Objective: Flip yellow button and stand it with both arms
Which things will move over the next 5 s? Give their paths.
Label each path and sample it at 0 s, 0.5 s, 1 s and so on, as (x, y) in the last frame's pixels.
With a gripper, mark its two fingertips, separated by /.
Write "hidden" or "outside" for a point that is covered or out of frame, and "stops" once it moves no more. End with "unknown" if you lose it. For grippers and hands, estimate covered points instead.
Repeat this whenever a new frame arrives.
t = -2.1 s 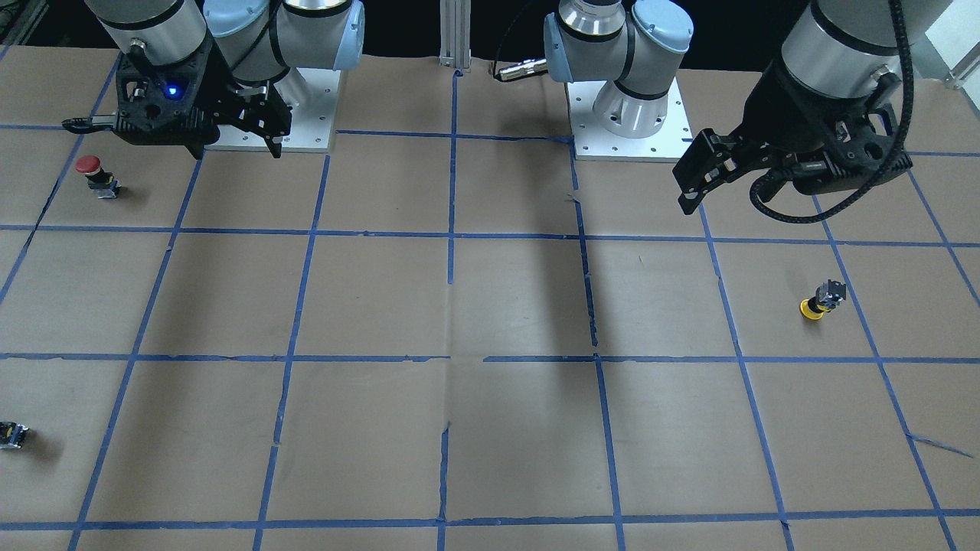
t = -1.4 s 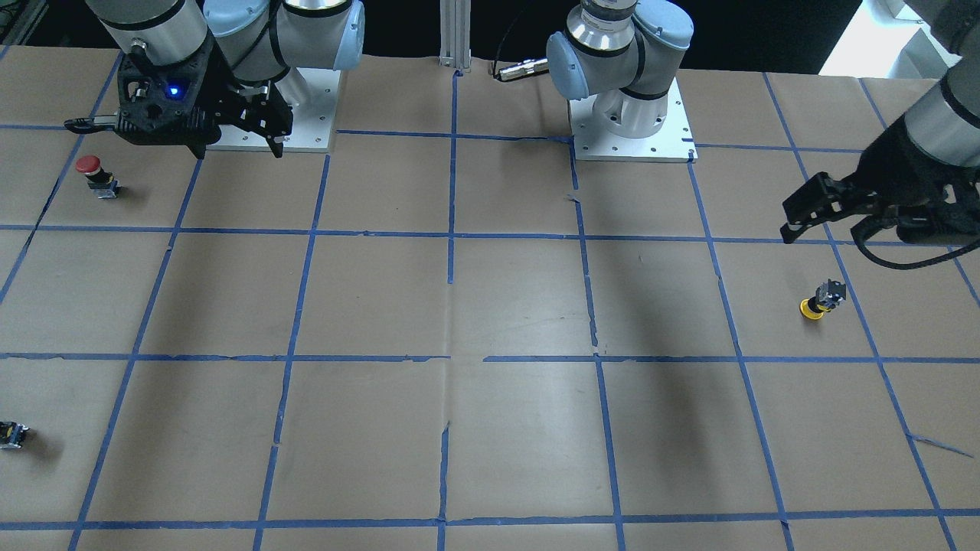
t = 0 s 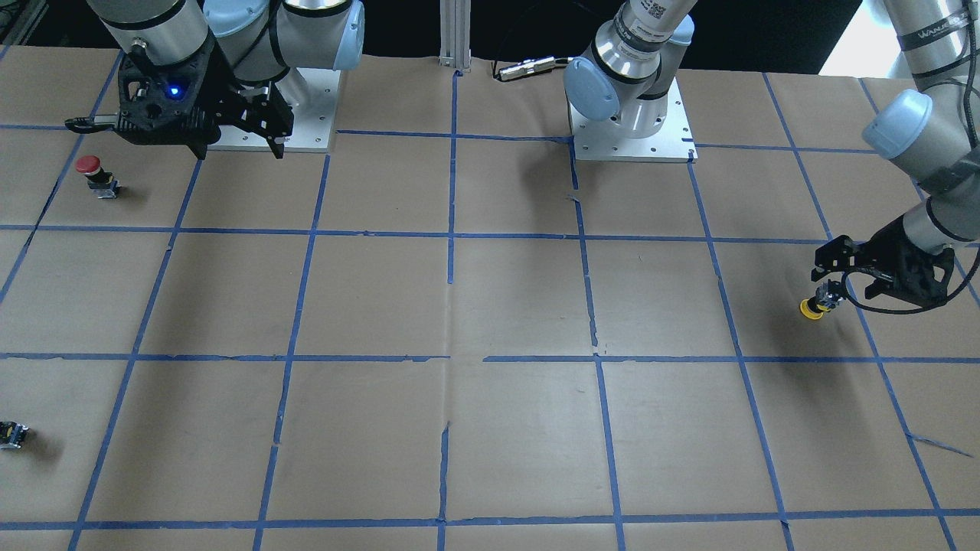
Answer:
yellow push button: (822, 300) (822, 300) (822, 300) (826, 300) (770, 289) (679, 252) (581, 198) (492, 150) (472, 134) (456, 121) (455, 121)
robot's left gripper: (865, 293)/(815, 277) (857, 299)/(809, 281) (853, 299)/(814, 284) (842, 296)/(823, 289) (804, 281)/(785, 272) (685, 264)/(670, 251) (575, 208)/(564, 189) (516, 151)/(512, 129) (497, 137)/(497, 113) (480, 127)/(480, 103) (479, 127)/(479, 102)
robot's right gripper: (278, 154)/(208, 154) (279, 153)/(209, 154) (279, 154)/(209, 155) (278, 153)/(208, 153) (278, 154)/(208, 155) (280, 154)/(211, 151) (334, 139)/(281, 128) (350, 143)/(323, 120) (354, 142)/(351, 104) (359, 163)/(364, 111) (408, 142)/(404, 91)

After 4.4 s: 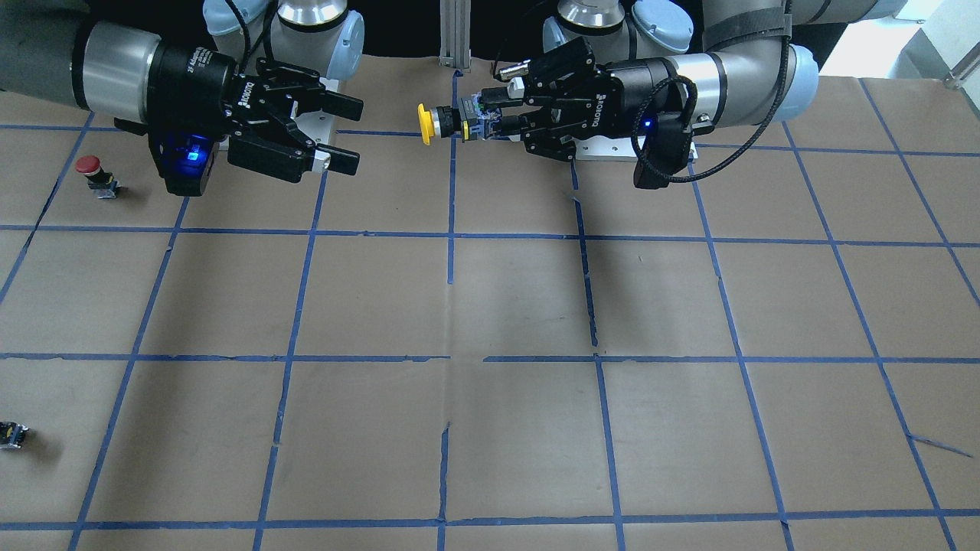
yellow push button: (456, 121) (455, 121) (455, 119) (455, 116) (455, 115) (456, 113) (456, 111) (455, 111) (416, 118) (347, 132) (278, 146)
robot's left gripper: (480, 128)/(480, 104) (479, 127)/(479, 103) (479, 125)/(479, 101) (479, 123)/(479, 99) (480, 120)/(480, 95) (480, 120)/(480, 95) (480, 118)/(480, 93) (481, 124)/(480, 94) (501, 148)/(500, 82) (584, 199)/(560, 158) (727, 267)/(674, 255)
robot's right gripper: (359, 160)/(362, 111) (400, 146)/(398, 94) (419, 139)/(413, 86) (422, 144)/(418, 90) (429, 146)/(425, 92) (433, 144)/(429, 93) (440, 134)/(438, 109) (437, 134)/(435, 109) (413, 147)/(412, 122) (327, 173)/(324, 152) (246, 160)/(225, 151)

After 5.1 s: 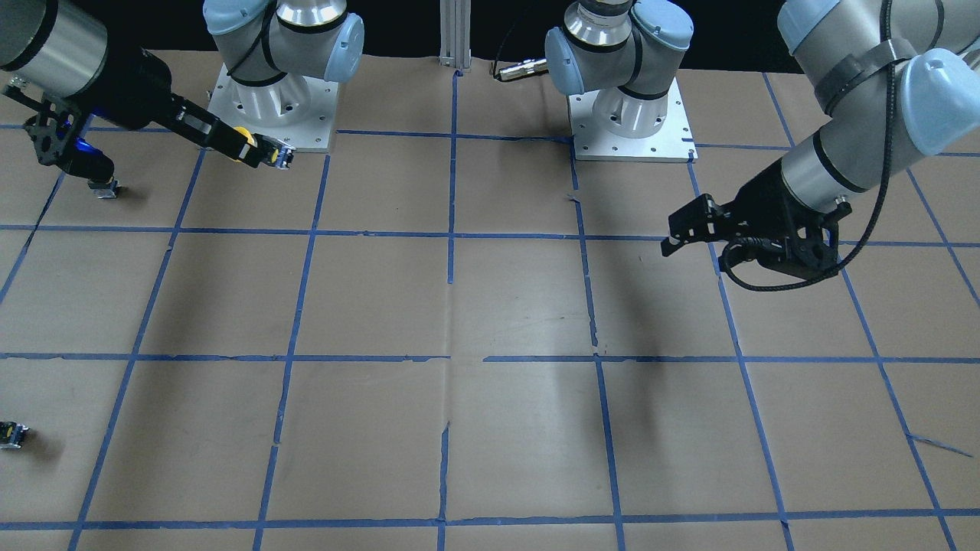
yellow push button: (265, 148) (185, 199) (105, 250) (76, 270) (61, 282) (46, 294) (50, 298) (53, 299) (55, 297) stops
robot's left gripper: (746, 270)/(689, 261) (735, 252)/(667, 250) (713, 230)/(642, 226) (723, 232)/(649, 228) (724, 226)/(651, 224) stops
robot's right gripper: (228, 163)/(204, 156) (165, 212)/(135, 210) (111, 255)/(81, 255) (73, 259)/(44, 261) (55, 278)/(29, 282) (54, 289)/(28, 293) (59, 294)/(34, 298) (60, 295)/(35, 299) (61, 293)/(36, 297) (68, 289)/(23, 296) (66, 262)/(13, 269)

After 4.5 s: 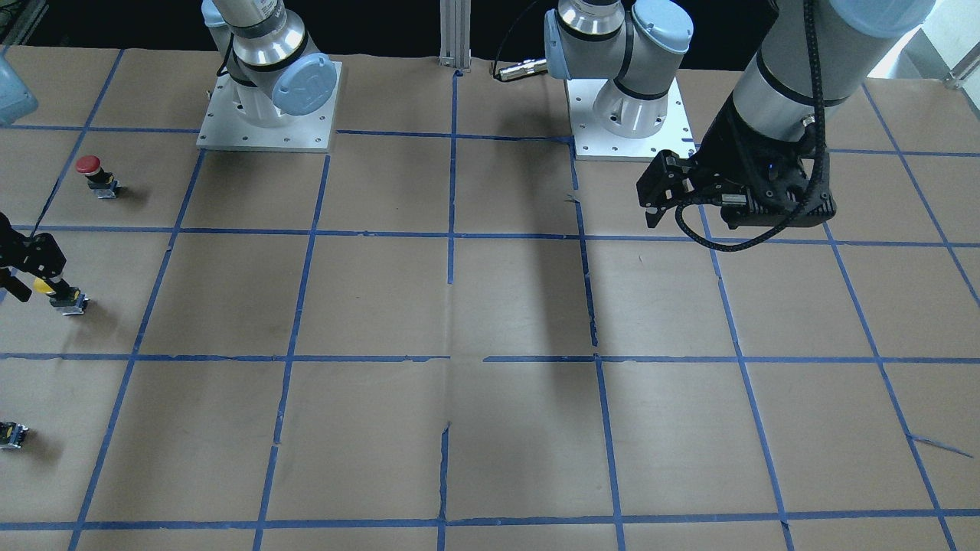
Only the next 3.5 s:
robot's right gripper: (68, 288)/(22, 296) (67, 256)/(12, 264) (113, 190)/(53, 191) (174, 180)/(110, 173) (259, 166)/(187, 159) (281, 163)/(209, 157) (260, 165)/(188, 156) (259, 161)/(187, 152)

